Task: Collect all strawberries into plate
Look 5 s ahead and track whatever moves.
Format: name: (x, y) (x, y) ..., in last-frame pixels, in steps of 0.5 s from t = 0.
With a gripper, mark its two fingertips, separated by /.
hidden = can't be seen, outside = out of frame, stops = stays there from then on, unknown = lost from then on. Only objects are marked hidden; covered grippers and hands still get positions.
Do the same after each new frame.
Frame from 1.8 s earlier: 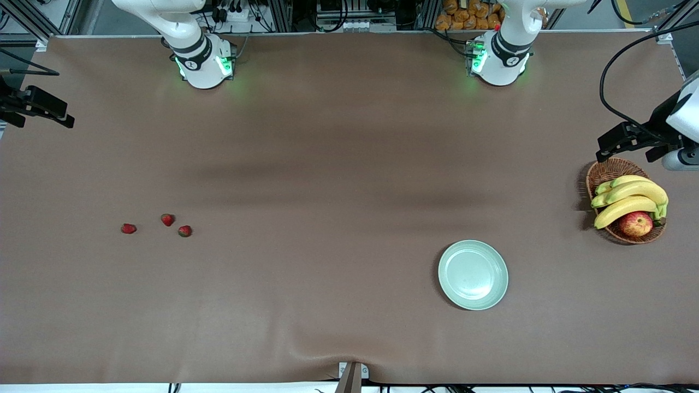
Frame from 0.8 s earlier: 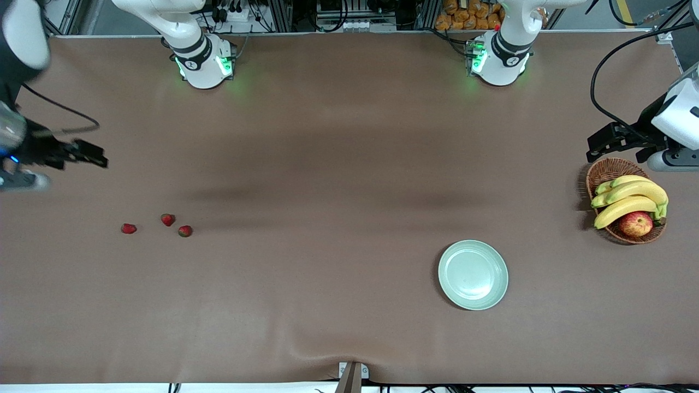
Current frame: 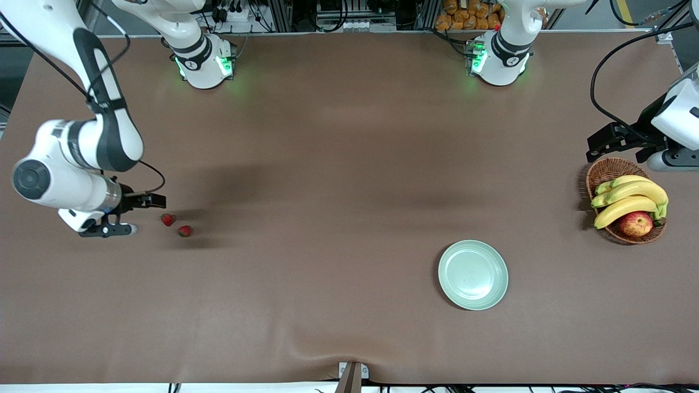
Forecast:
red strawberry: (167, 219) (167, 219) (167, 219) (167, 219) (167, 219) (166, 221) (158, 219) (189, 211) hidden hidden hidden
robot's right gripper: (133, 206)/(163, 204) (145, 214)/(174, 213) (147, 219)/(175, 218) (150, 219)/(177, 218) (152, 219)/(178, 217) (162, 220)/(172, 219) (150, 220)/(160, 218) (178, 216)/(189, 212) (253, 210)/(263, 204) (317, 213)/(326, 207) (364, 209)/(372, 203)

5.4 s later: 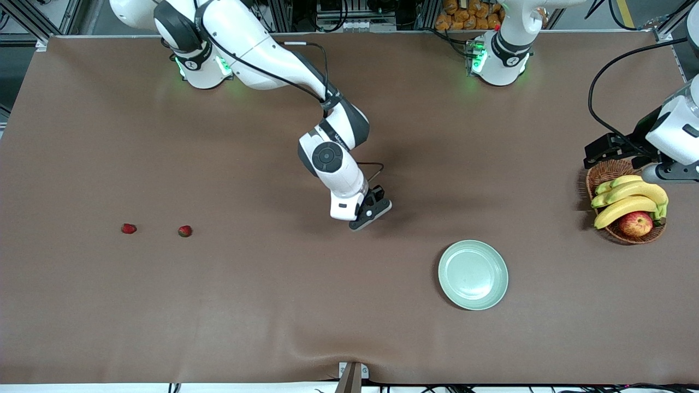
robot's left gripper: (587, 166)/(631, 165) (583, 168)/(626, 168) (559, 174)/(600, 176) (501, 191)/(540, 197) (434, 201)/(469, 207) (387, 222)/(419, 230) (362, 228)/(389, 236) (360, 226)/(382, 233) (360, 225)/(380, 230) (355, 219)/(373, 224) (360, 221)/(370, 224)
robot's right gripper: (367, 216)/(375, 211) (361, 223)/(375, 213) (332, 242)/(359, 226) (213, 255)/(247, 246) (150, 238)/(182, 238) (157, 233)/(187, 234) (166, 229)/(194, 231) (168, 226)/(195, 228) (170, 228)/(197, 230) (173, 228)/(195, 230) (181, 229)/(190, 229)

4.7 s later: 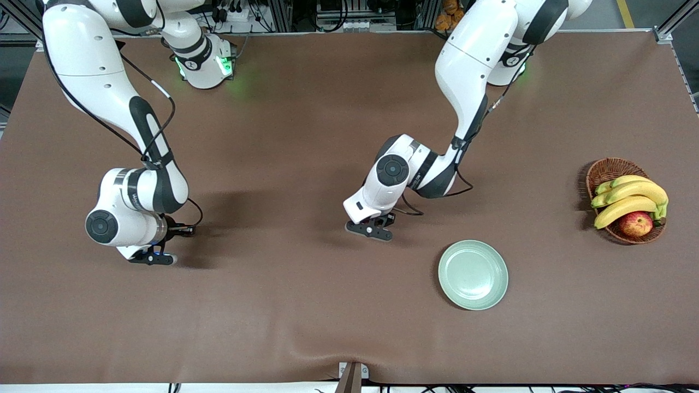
red strawberry: hidden (181, 234) (170, 233) (171, 230) (205, 219) (272, 215) (325, 220) (350, 225) hidden (358, 225) (358, 225)
robot's left gripper: (357, 220)/(373, 224) (361, 222)/(370, 224) (388, 230)/(398, 232) (457, 259)/(467, 261) (479, 277)/(490, 280) (473, 278)/(503, 286) (474, 275)/(505, 284) (467, 268)/(498, 276) (450, 260)/(481, 268) (421, 249)/(452, 256) (383, 238)/(414, 245)
robot's right gripper: (178, 229)/(192, 229) (179, 231)/(188, 231) (167, 231)/(177, 230) (168, 229)/(178, 226) (202, 220)/(211, 214) (272, 214)/(280, 206) (335, 227)/(342, 220) (346, 229)/(353, 222) (350, 225)/(358, 218) (323, 244)/(347, 226) (222, 254)/(250, 243)

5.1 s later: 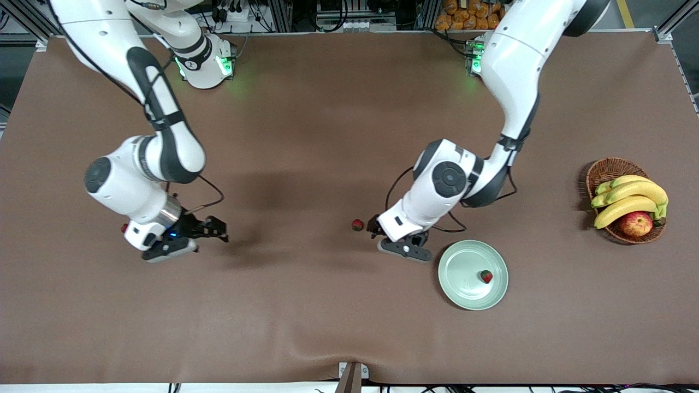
red strawberry: (358, 225) hidden hidden hidden hidden hidden hidden hidden (461, 291) stops
red strawberry: (129, 228) (129, 228) (129, 228) (129, 228) (129, 228) (129, 228) hidden hidden (120, 240) (124, 255) (187, 256)
robot's left gripper: (373, 236)/(403, 244) (340, 220)/(367, 231) (344, 219)/(365, 229) (346, 220)/(363, 227) (355, 222)/(363, 226) (391, 246)/(401, 249) (446, 273)/(456, 277) (466, 275)/(480, 281) (457, 270)/(488, 282) (460, 271)/(491, 283) (476, 275)/(506, 288)
robot's right gripper: (199, 249)/(226, 240) (122, 233)/(152, 225) (100, 233)/(127, 217) (108, 234)/(132, 215) (109, 241)/(130, 219) (113, 242)/(133, 220) (115, 241)/(133, 221) (122, 235)/(129, 227) (118, 244)/(125, 236) (118, 260)/(125, 251) (184, 261)/(191, 251)

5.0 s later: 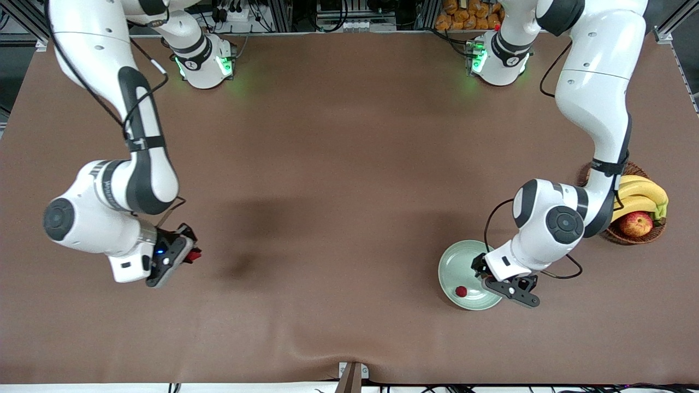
red strawberry: (193, 255) hidden hidden hidden hidden hidden (371, 223) hidden hidden hidden hidden
robot's left gripper: (478, 275)/(509, 288) (486, 278)/(517, 292) (495, 281)/(528, 296) (495, 279)/(526, 293) (467, 266)/(497, 276) (428, 249)/(458, 256) (379, 225)/(408, 233) (367, 221)/(389, 229) (357, 215)/(378, 223) (364, 219)/(376, 224) (368, 223)/(378, 227)
robot's right gripper: (190, 260)/(197, 251) (251, 250)/(259, 242) (320, 223)/(329, 217) (352, 213)/(361, 209) (364, 222)/(376, 217) (329, 242)/(359, 234) (258, 237)/(293, 233) (187, 218)/(222, 216) (93, 183)/(133, 180) (39, 157)/(82, 154) (36, 145)/(80, 141)

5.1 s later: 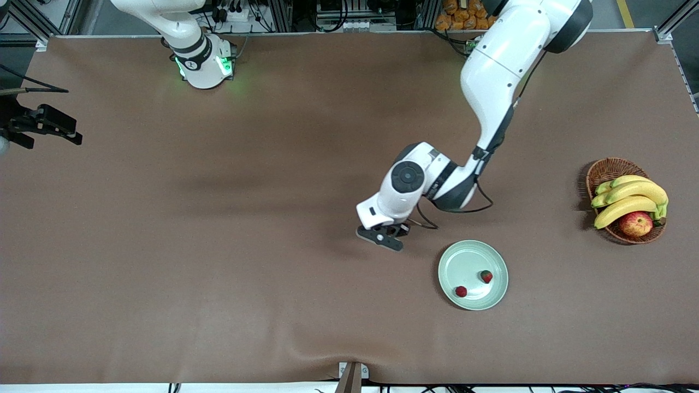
robot's left gripper: (375, 229)/(385, 233) (432, 263)/(444, 268) (465, 266)/(477, 271) (462, 264)/(491, 275) (478, 271)/(511, 284) (488, 275)/(521, 291) (511, 281)/(545, 293) (518, 249)/(555, 254) (542, 200)/(585, 202) (567, 147)/(614, 147) (567, 140)/(613, 139)
robot's right gripper: (36, 145)/(80, 141) (29, 137)/(74, 134) (27, 133)/(71, 130) (31, 131)/(75, 129) (30, 120)/(74, 121) (23, 121)/(67, 123) (27, 123)/(68, 125) (39, 124)/(83, 125) stops

